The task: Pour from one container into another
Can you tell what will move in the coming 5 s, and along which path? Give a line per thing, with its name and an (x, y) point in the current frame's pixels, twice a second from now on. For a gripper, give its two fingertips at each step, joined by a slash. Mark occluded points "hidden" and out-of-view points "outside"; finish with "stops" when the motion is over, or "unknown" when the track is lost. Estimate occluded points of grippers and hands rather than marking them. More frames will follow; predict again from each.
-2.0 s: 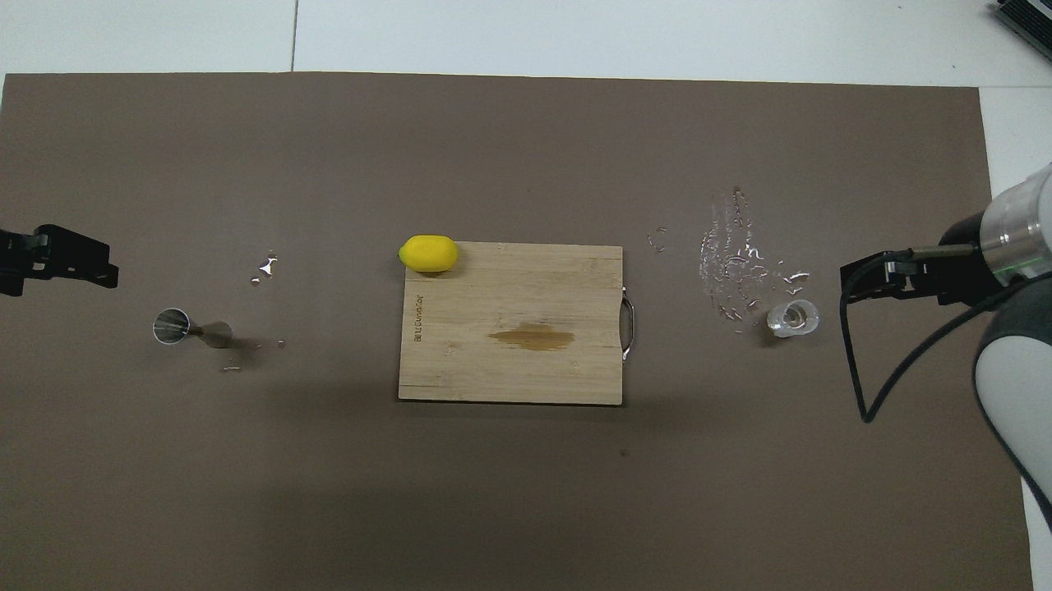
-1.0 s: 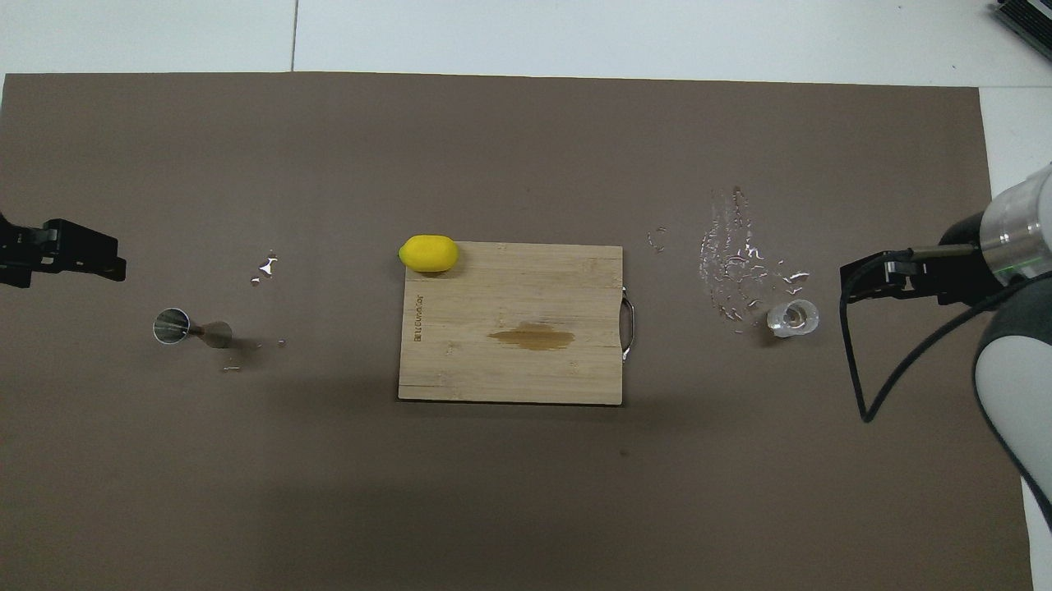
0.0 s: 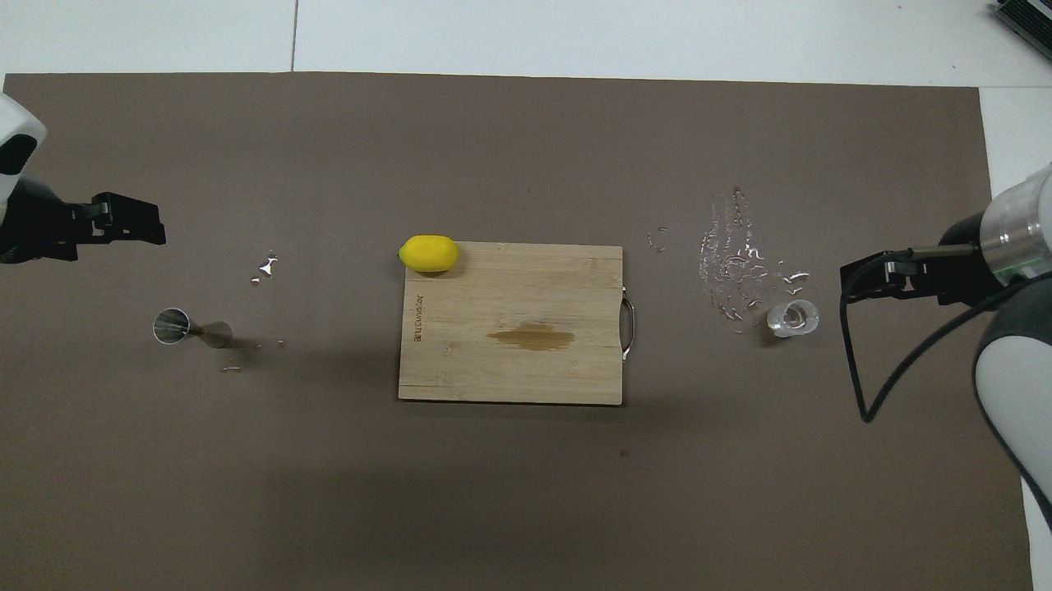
robot's left gripper: (155, 235)/(72, 251) (176, 225)/(100, 241) (215, 247)/(143, 259) (252, 264)/(180, 271) (274, 282)/(201, 286) (260, 280)/(197, 273) (229, 290)/(192, 273) (182, 300)/(178, 273) (163, 300)/(174, 252) (178, 331)/(186, 271) (167, 349)/(171, 288)

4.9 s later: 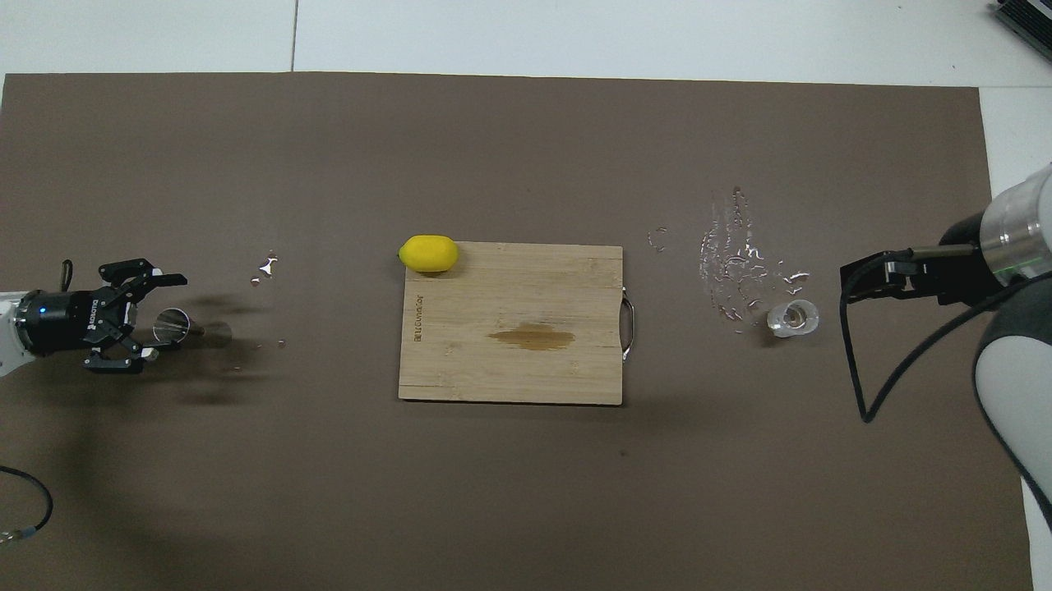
metal jigger: (189, 328) (189, 328) (190, 328) (198, 316) (233, 308) (307, 309) (372, 307) (444, 293) (530, 295) (564, 308) (566, 309)
robot's left gripper: (169, 348)/(174, 287) (175, 354)/(178, 293) (185, 339)/(186, 304) (185, 337)/(186, 304) (229, 321)/(232, 287) (317, 325)/(326, 292) (367, 322)/(374, 288) (446, 299)/(447, 265) (541, 303)/(536, 270) (579, 324)/(573, 290) (577, 323)/(570, 289)
robot's right gripper: (939, 293)/(849, 292) (939, 293)/(849, 292) (939, 293)/(849, 292) (939, 293)/(849, 292) (939, 293)/(849, 292) (939, 293)/(849, 292) (939, 293)/(849, 292) (953, 293)/(862, 290) (961, 289)/(871, 283) (943, 299)/(861, 261) (899, 310)/(853, 246)

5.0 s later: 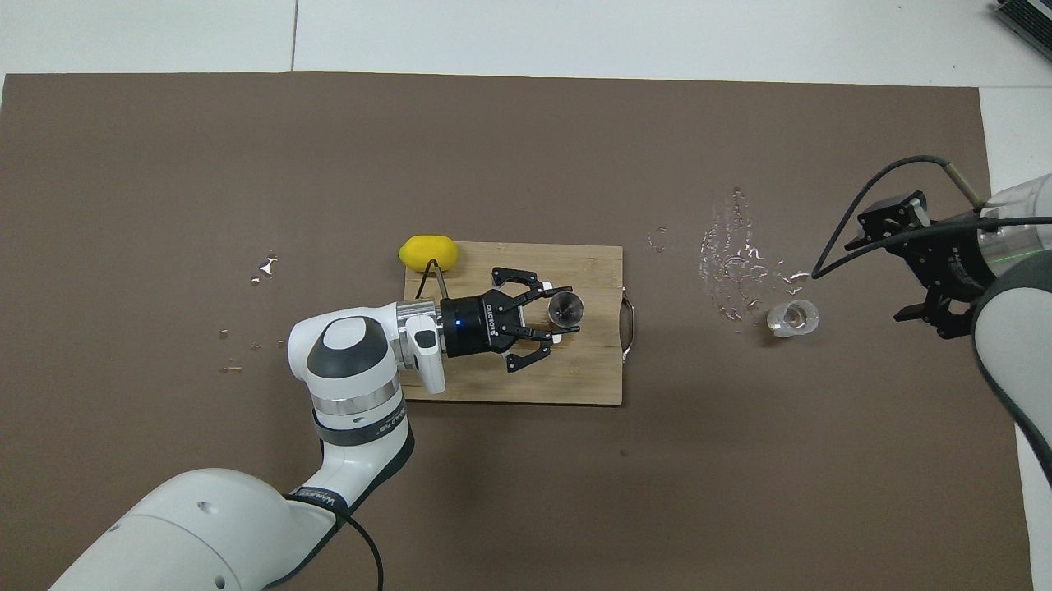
small clear glass: (792, 318) (792, 318) (792, 318) (792, 318) (790, 322) (771, 316) (726, 299) (645, 286) (621, 293) (603, 295) hidden
robot's left gripper: (576, 324)/(568, 287) (546, 311)/(530, 248) (453, 307)/(444, 239) (349, 337)/(352, 270) (211, 370)/(225, 300) (78, 380)/(103, 307) outside outside outside (47, 468)/(51, 343) (210, 496)/(158, 402)
robot's right gripper: (895, 312)/(852, 247) (863, 327)/(842, 267) (840, 332)/(823, 276) (821, 344)/(806, 294) (790, 343)/(778, 302) (764, 336)/(755, 305) (706, 320)/(700, 287) (634, 306)/(634, 272) (610, 311)/(609, 276) (605, 311)/(600, 276) (602, 307)/(593, 273)

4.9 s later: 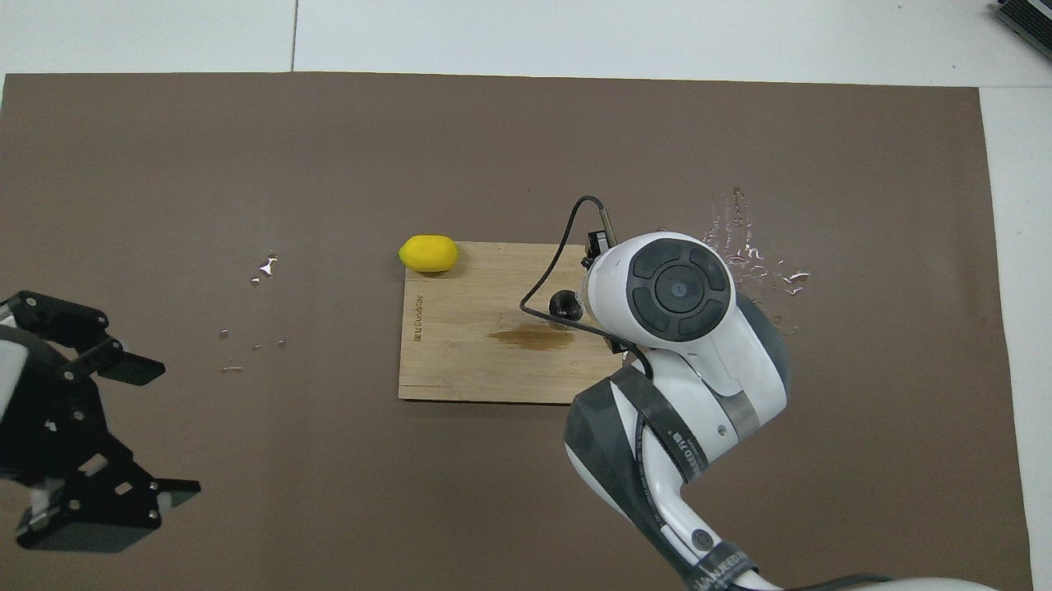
small clear glass: hidden hidden hidden hidden hidden (727, 286) (756, 301) (776, 313) stops
robot's left gripper: (195, 492)/(154, 389) (200, 479)/(119, 424) (175, 438)/(76, 442) (125, 380)/(39, 385) (55, 343)/outside (57, 342)/outside (12, 348)/outside (4, 311)/outside (69, 280)/outside (83, 301)/outside (93, 285)/outside
robot's right gripper: (603, 307)/(595, 273) (597, 308)/(585, 276) (602, 309)/(590, 277) (600, 314)/(592, 280) (635, 306)/(630, 273) (720, 308)/(716, 276) (755, 319)/(751, 289) (779, 338)/(772, 292) (821, 345)/(810, 288) (839, 329)/(803, 280) (834, 292)/(774, 275)

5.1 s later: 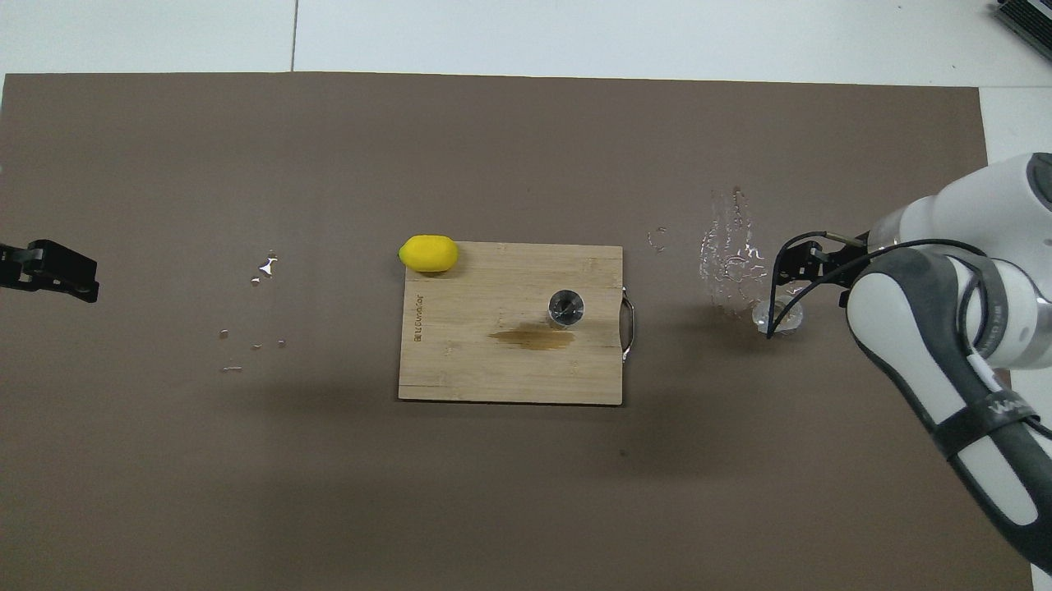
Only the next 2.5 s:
robot's right gripper: (832, 284)/(771, 269) (886, 258)/(805, 249) (944, 260)/(850, 249) (930, 291)/(840, 281) stops

